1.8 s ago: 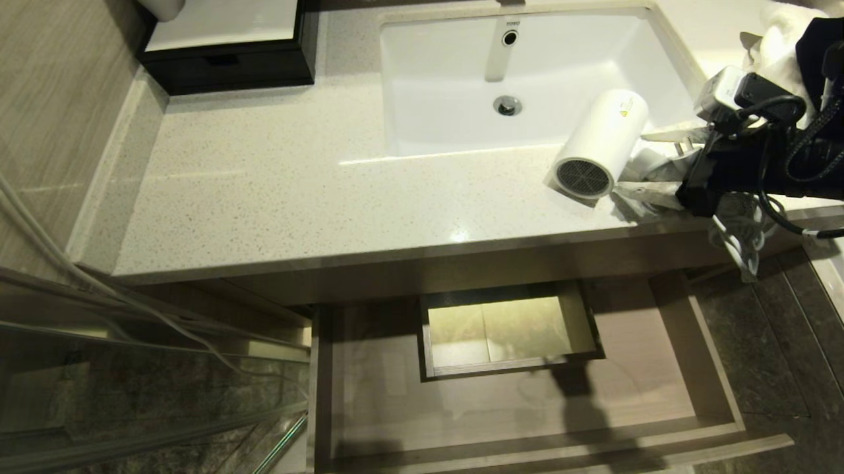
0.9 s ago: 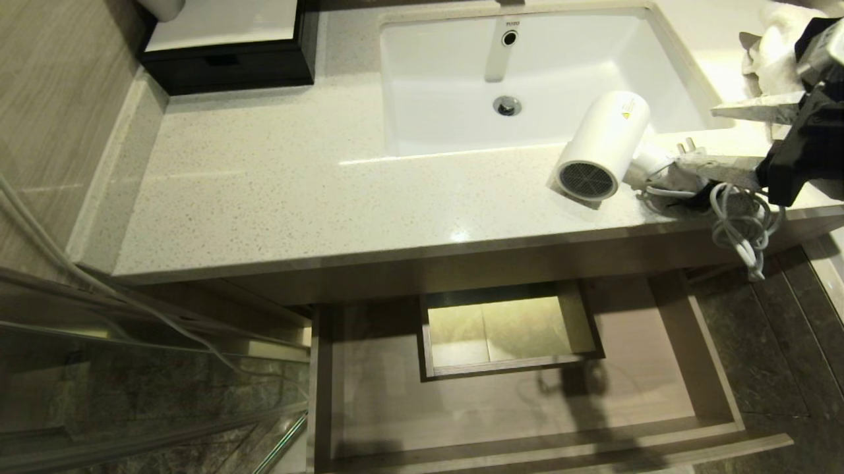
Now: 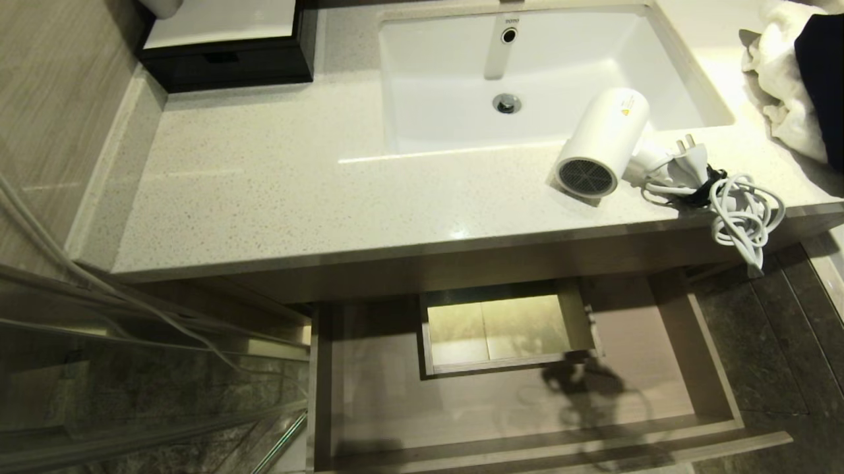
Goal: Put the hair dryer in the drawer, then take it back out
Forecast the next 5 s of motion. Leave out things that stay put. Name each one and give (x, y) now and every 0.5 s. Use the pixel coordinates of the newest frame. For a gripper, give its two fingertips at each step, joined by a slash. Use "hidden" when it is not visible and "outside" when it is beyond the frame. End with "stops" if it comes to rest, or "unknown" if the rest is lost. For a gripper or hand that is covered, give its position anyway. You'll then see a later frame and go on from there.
wooden drawer: (521, 379) (514, 354) (509, 329) (512, 327) (515, 325) (520, 319) (529, 312) (535, 306) stops

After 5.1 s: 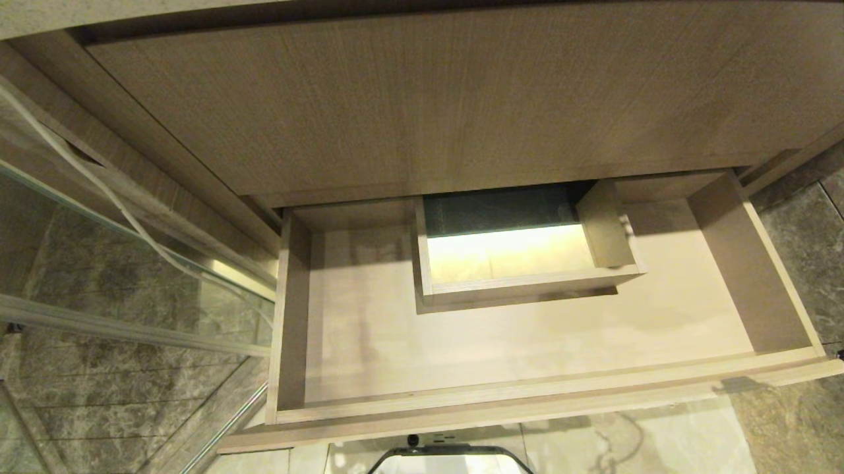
wooden drawer: (537, 304) (537, 304) (537, 304) (536, 299) (528, 262) (517, 213) (513, 195) (509, 176) (510, 179) (512, 188) (508, 170)
robot's right gripper: outside (831, 419)/(832, 418) (800, 402)/(801, 401) (789, 375)/(790, 374) (776, 306)/(778, 306) (772, 230)/(773, 229) (771, 251)/(773, 250) (738, 242)/(739, 241) (713, 232)/(714, 232) (706, 219)/(707, 218) (711, 198)/(712, 197)

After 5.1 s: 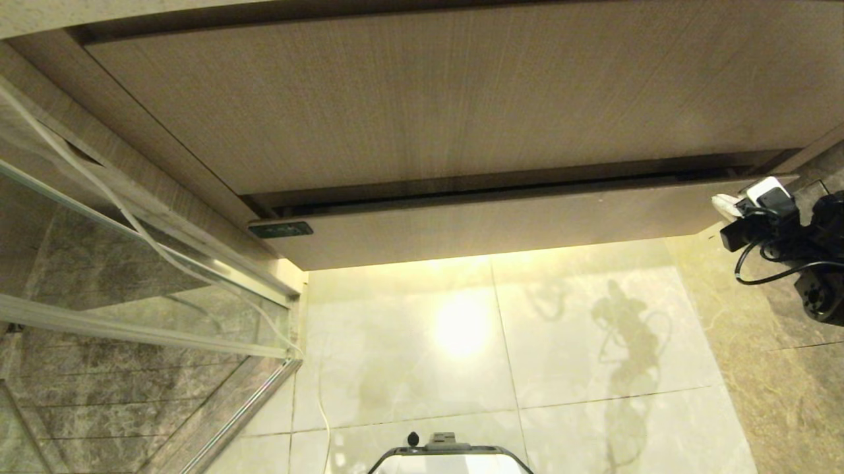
robot's right gripper: (711, 197)/(712, 196) (710, 198)/(712, 197) (696, 185)/(697, 184) (689, 183)/(690, 182) (686, 181)/(687, 181) (684, 179)/(685, 178) (681, 203)/(682, 203) (716, 246)/(718, 246) (790, 323)/(792, 322) (816, 406)/(818, 405) outside

